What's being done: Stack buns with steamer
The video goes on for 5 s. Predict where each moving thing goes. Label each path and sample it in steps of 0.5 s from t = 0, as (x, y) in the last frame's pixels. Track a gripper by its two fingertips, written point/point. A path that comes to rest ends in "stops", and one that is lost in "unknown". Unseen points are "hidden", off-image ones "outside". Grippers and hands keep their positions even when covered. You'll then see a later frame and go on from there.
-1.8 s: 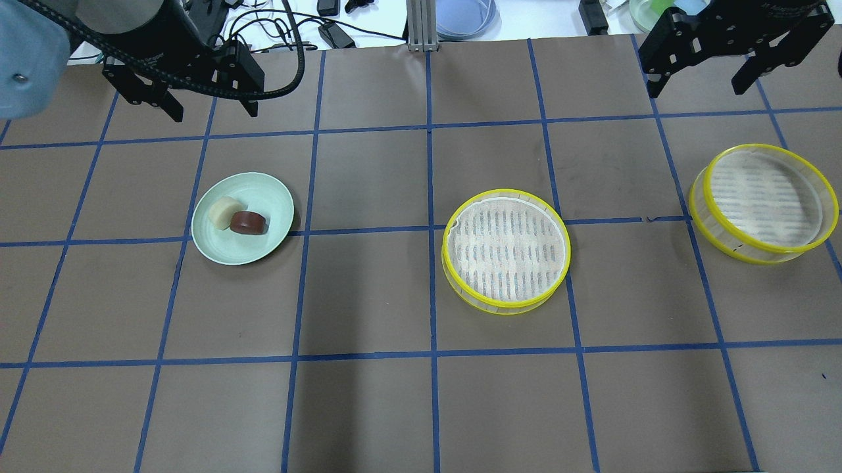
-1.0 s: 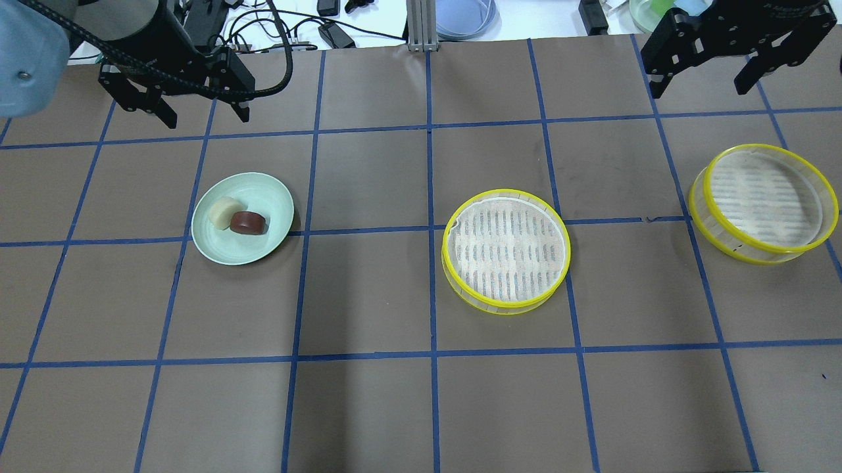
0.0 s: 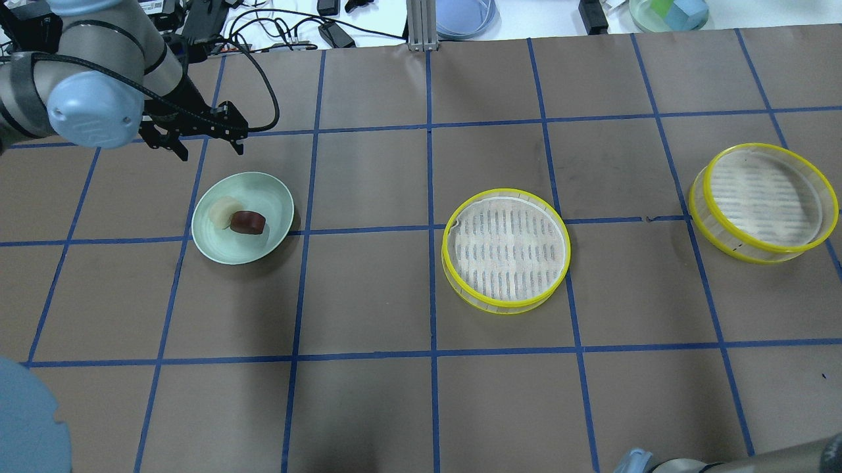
white bun: (224, 212) (224, 212) (224, 212) (224, 212) (224, 211) (224, 210) (223, 204) (225, 182) (298, 193) (370, 204) (443, 215)
yellow-rimmed steamer tray: (763, 204) (765, 205) (767, 206) (768, 208) (772, 213) (777, 219) (779, 219) (770, 201) (762, 198) (753, 195) (745, 192)
robot's left gripper: (187, 156)/(239, 150) (205, 186)/(250, 176) (212, 199)/(255, 187) (214, 200)/(253, 190) (223, 203)/(240, 199) (229, 201)/(232, 200) (225, 194)/(227, 194) (226, 169)/(228, 168) (290, 157)/(291, 156) (381, 178)/(383, 178) (454, 199)/(456, 199)
robot's right gripper: outside outside (835, 213)/outside (823, 219)/outside (824, 218)/(840, 215) (830, 219)/(838, 218) outside (841, 179)/outside (823, 172)/(829, 171) stops

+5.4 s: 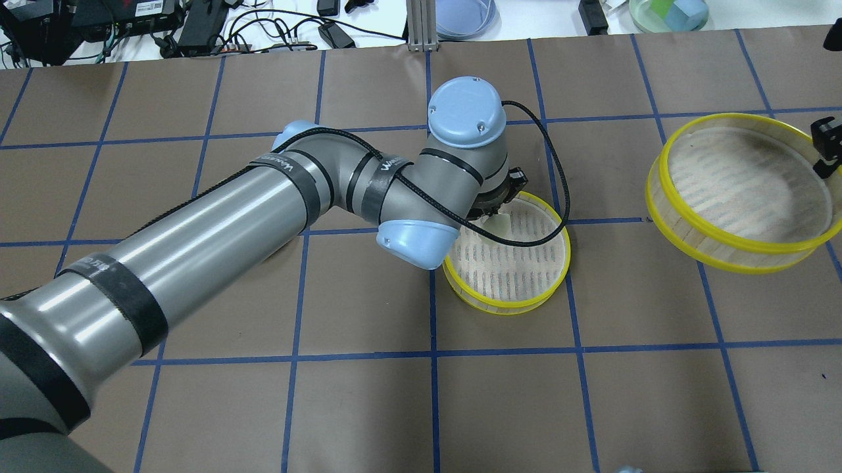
white bun: (495, 223) (499, 235) (500, 240) (500, 240) (500, 240) (500, 240) hidden hidden hidden hidden hidden
brown bun: hidden hidden hidden (250, 225) (250, 225) (250, 225) (250, 225) (250, 225) (250, 224) (250, 216) (245, 187)
yellow-rimmed steamer tray: (745, 192) (745, 192) (744, 192) (692, 185) (605, 186) (535, 203) (511, 227) (510, 232) (510, 234) stops
robot's left gripper: (490, 211)/(491, 210) (491, 219)/(502, 213) (468, 215)/(513, 192) (402, 189)/(453, 170) (269, 165)/(322, 157) (211, 186)/(260, 182) (221, 200)/(266, 196) (232, 222)/(274, 218) (242, 230)/(271, 227) (249, 217)/(259, 217) (246, 189)/(253, 189)
robot's right gripper: (819, 173)/(825, 172) (819, 173)/(825, 172) (818, 174)/(824, 173) (777, 168)/(783, 168) (647, 174)/(653, 174) (582, 202)/(587, 202) (576, 225)/(582, 225) (575, 226)/(580, 225) (575, 230)/(580, 230) (574, 232)/(579, 231) (575, 238)/(580, 237)

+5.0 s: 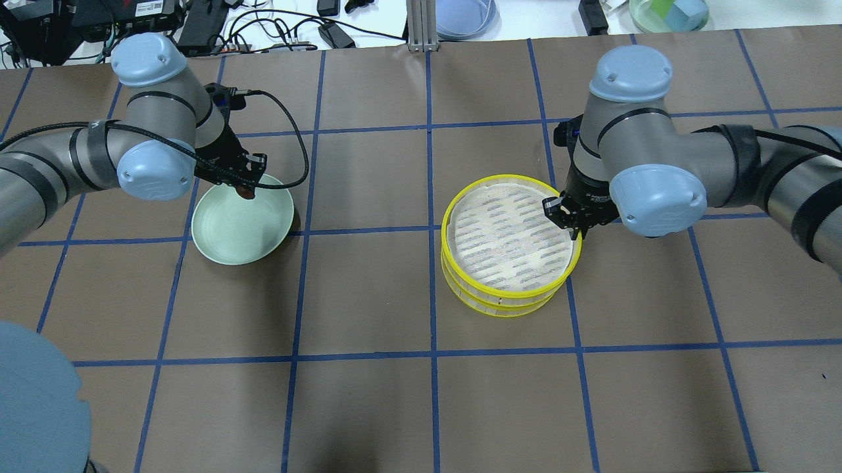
brown bun: (245, 188) (265, 175) (317, 172) (414, 176) (460, 197) (485, 215) (484, 223) stops
robot's left gripper: (246, 190)/(253, 190) (264, 176)/(271, 176) (330, 177)/(337, 176) (411, 177)/(419, 174) (464, 202)/(471, 198) (470, 220)/(493, 208) (458, 225)/(505, 199) (422, 196)/(473, 174) (311, 150)/(368, 140) (211, 124)/(276, 118) (183, 130)/(253, 124)
robot's right gripper: (574, 238)/(580, 237) (573, 218)/(607, 215) (602, 142)/(673, 136) (622, 110)/(699, 102) (624, 101)/(701, 92) stops

